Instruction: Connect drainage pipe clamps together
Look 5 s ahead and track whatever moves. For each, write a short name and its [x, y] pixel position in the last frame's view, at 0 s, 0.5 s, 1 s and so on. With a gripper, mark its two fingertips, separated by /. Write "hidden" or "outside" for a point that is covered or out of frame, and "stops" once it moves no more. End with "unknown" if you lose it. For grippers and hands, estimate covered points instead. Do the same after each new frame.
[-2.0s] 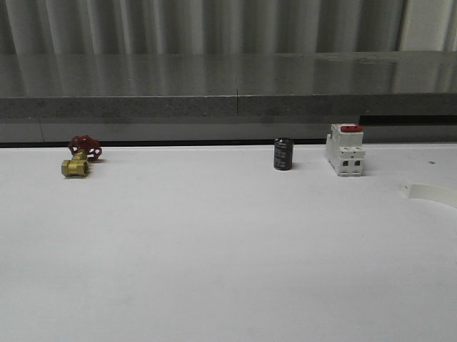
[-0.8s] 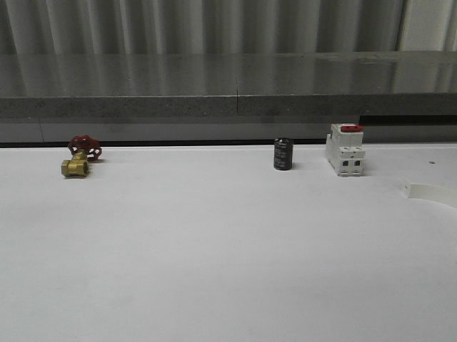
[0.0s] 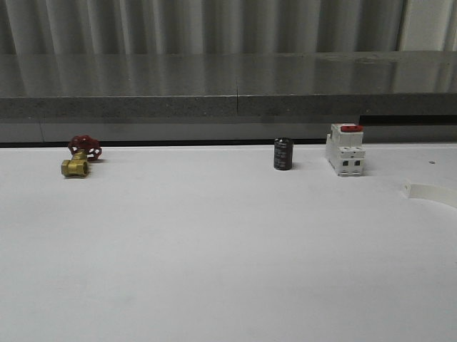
white half-ring pipe clamp: hidden hidden hidden hidden hidden hidden hidden [136, 167] [181, 200] [182, 214] [184, 220]
robot's left gripper: outside outside outside outside outside outside outside [106, 179]/[118, 177] [157, 210]/[169, 208] [156, 225]/[169, 223] [142, 222]/[192, 212]

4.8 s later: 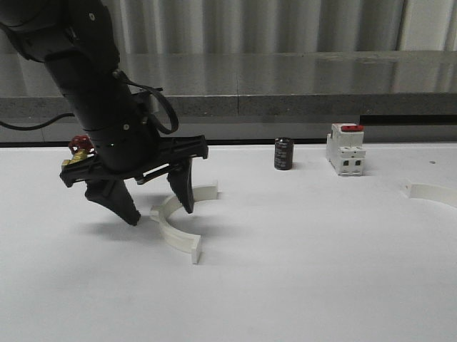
robot's left gripper: [145, 226]/[186, 217] [138, 154]/[188, 146] outside/[52, 20] outside outside outside outside outside outside outside outside

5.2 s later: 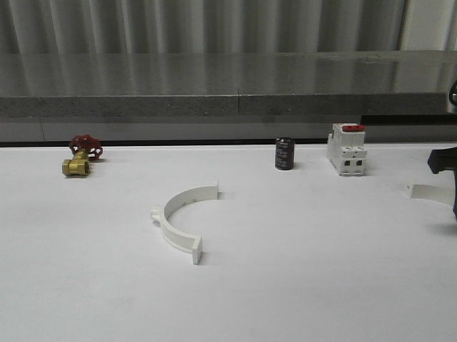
white half-ring pipe clamp: [453, 215] [444, 209] [381, 205] [318, 201] [272, 202] [265, 203] [244, 206] [242, 216] [238, 219] stops
robot's right gripper: outside outside [444, 211]/outside [310, 180]/[326, 184] [289, 205]/[306, 208] [282, 207]/[299, 210] [263, 205]/[279, 209] [263, 217]/[279, 221] [257, 222]/[273, 226] [243, 220]/[279, 229] [238, 212]/[283, 222]

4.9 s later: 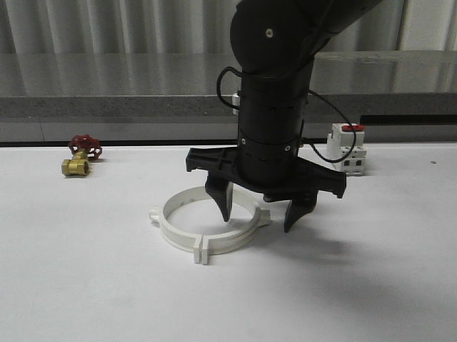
robot's right gripper: [236, 217]/[281, 228] [259, 146]/[305, 152] [405, 107]/outside outside outside outside outside outside outside outside outside

